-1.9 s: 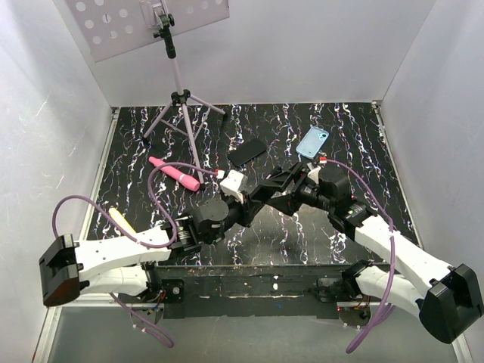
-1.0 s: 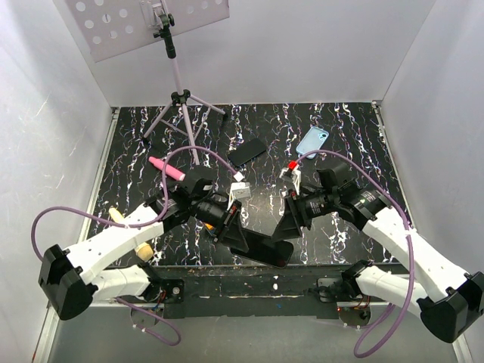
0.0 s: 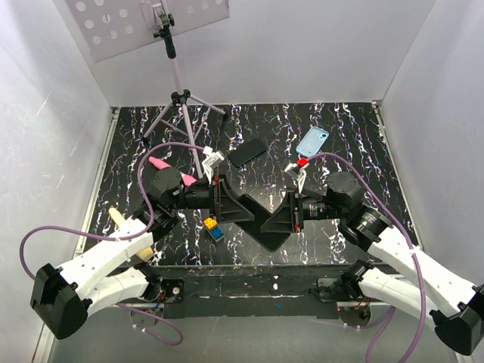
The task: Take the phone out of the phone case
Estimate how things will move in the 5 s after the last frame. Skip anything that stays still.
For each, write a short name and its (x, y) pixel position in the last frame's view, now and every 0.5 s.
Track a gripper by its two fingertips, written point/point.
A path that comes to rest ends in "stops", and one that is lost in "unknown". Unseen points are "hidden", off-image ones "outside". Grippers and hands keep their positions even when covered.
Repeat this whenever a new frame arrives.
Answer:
black-screened phone with purple edge: (261, 223) (261, 213) (257, 207) (242, 211) (241, 212) (240, 211) (240, 209) (234, 196) (231, 183) (235, 174) (234, 177)
black phone case: (261, 223) (261, 213) (257, 207) (242, 211) (241, 212) (240, 211) (240, 209) (234, 196) (231, 183) (235, 174) (234, 177)
robot's left gripper: (254, 211)/(254, 216) (257, 193)/(257, 194) (253, 185)/(253, 186) (244, 191)/(244, 193) (242, 192)/(242, 193) (242, 190)/(242, 191) (243, 187)/(243, 188) (239, 172)/(238, 172) (238, 156)/(237, 156) (240, 151)/(240, 150) (230, 152)/(230, 152)
robot's right gripper: (260, 227)/(260, 227) (261, 216)/(261, 215) (261, 221)/(267, 211) (270, 243)/(269, 235) (264, 240)/(262, 234) (259, 234)/(258, 232) (261, 234)/(260, 231) (256, 224)/(254, 221) (250, 206)/(250, 202) (257, 197)/(258, 194) (252, 206)/(257, 194)

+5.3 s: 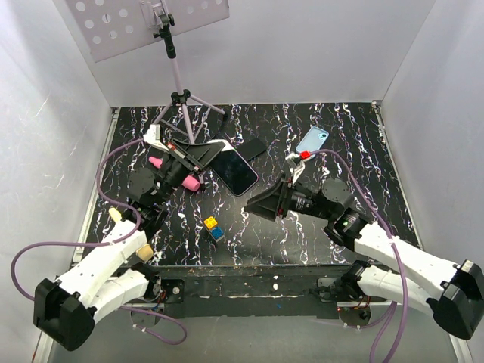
black-screened phone with purple edge: (231, 166) (231, 158) (231, 154) (231, 156) (230, 159) (227, 161) (229, 166) (233, 171) (234, 174) (234, 176) (233, 178)
black phone case: (231, 166) (231, 158) (231, 154) (231, 156) (230, 159) (227, 161) (229, 166) (233, 171) (234, 174) (234, 176) (233, 178)
robot's left gripper: (223, 142)/(223, 142) (222, 134)/(221, 133) (221, 132)/(220, 131) (221, 133)/(220, 132) (222, 134)/(221, 133) (223, 140)/(222, 138) (220, 138)/(219, 136) (230, 144)/(231, 143) (235, 150)/(236, 149) (238, 152)/(238, 151) (241, 152)/(241, 151)
robot's right gripper: (244, 207)/(247, 201) (241, 189)/(242, 183) (237, 188)/(238, 185) (236, 192)/(236, 186) (234, 187)/(234, 185) (231, 192)/(231, 190) (231, 191)/(232, 187) (256, 206)/(256, 196) (254, 202)/(252, 195) (250, 204)/(250, 204) (243, 188)/(243, 188)

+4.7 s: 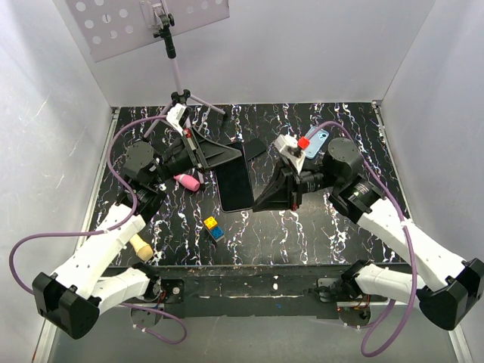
robot's left gripper: (241, 153)/(241, 151) (240, 153)/(239, 152) (233, 152)/(234, 151) (233, 153)/(234, 153) (238, 155)/(238, 154) (235, 147)/(235, 146) (233, 151)/(234, 150) (232, 154)/(233, 153) (233, 155)/(234, 154) (233, 158)/(234, 156) (226, 169)/(231, 168)
robot's right gripper: (251, 206)/(251, 206) (246, 183)/(246, 182) (252, 213)/(249, 200) (245, 205)/(244, 201) (243, 208)/(243, 208) (245, 197)/(249, 186) (250, 202)/(251, 200) (242, 201)/(243, 199) (235, 198)/(235, 198) (233, 199)/(233, 199) (238, 199)/(238, 199)

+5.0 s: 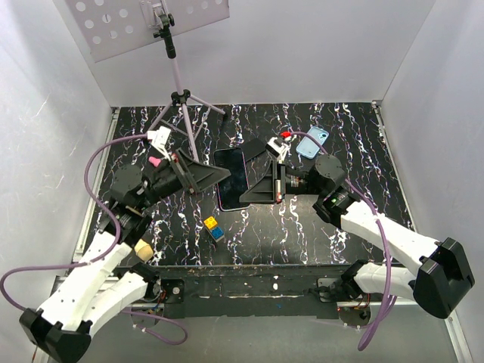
black-screened phone with purple edge: (231, 179) (235, 176) (236, 174) (237, 172) (234, 175) (257, 191) (279, 190) (265, 173) (256, 164) stops
black phone case: (231, 179) (235, 176) (236, 174) (237, 172) (233, 174) (185, 165) (175, 177) (169, 185) (167, 189) stops
robot's left gripper: (225, 171)/(229, 171) (226, 191)/(226, 200) (227, 199)/(227, 206) (228, 199)/(228, 203) (228, 188)/(228, 189) (176, 180)/(178, 180) (173, 191)/(176, 191) (163, 200)/(165, 200) stops
robot's right gripper: (239, 199)/(239, 199) (243, 197)/(243, 197) (244, 196)/(244, 196) (244, 195)/(244, 195) (240, 196)/(240, 196) (258, 212)/(258, 212) (276, 201)/(276, 201) (256, 179)/(256, 179) (250, 172)/(250, 172) (248, 169)/(248, 169) (249, 168)/(250, 169)

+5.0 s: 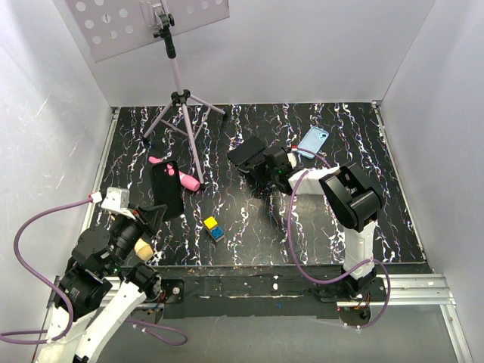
black phone case: (167, 190) (167, 190) (168, 189) (201, 193) (219, 196) (228, 196) (293, 160) (318, 141) stops
robot's left gripper: (162, 203)/(165, 204) (162, 203)/(165, 203) (163, 202)/(166, 203) (194, 205)/(197, 205) (214, 208)/(216, 208) (200, 202)/(220, 199) (167, 198)/(192, 199) (165, 201)/(191, 204) stops
robot's right gripper: (249, 168)/(250, 169) (244, 160)/(254, 175) (246, 186)/(261, 196) (237, 197)/(247, 198) (225, 212)/(226, 214) (228, 215)/(228, 215) (296, 176)/(296, 176) (314, 152)/(314, 152) (315, 151)/(315, 151) (311, 156)/(325, 169) (321, 178)/(339, 186)

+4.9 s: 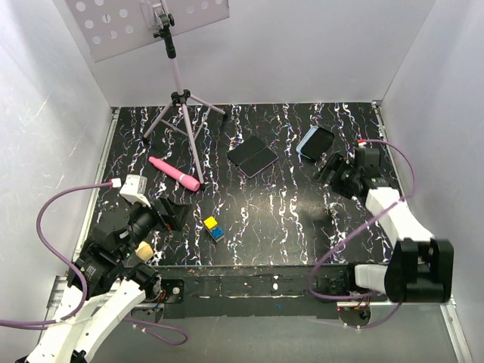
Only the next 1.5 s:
robot's right gripper: (314, 177)/(331, 188) (332, 178)/(351, 183) (332, 182)/(350, 186) (338, 181)/(357, 184)

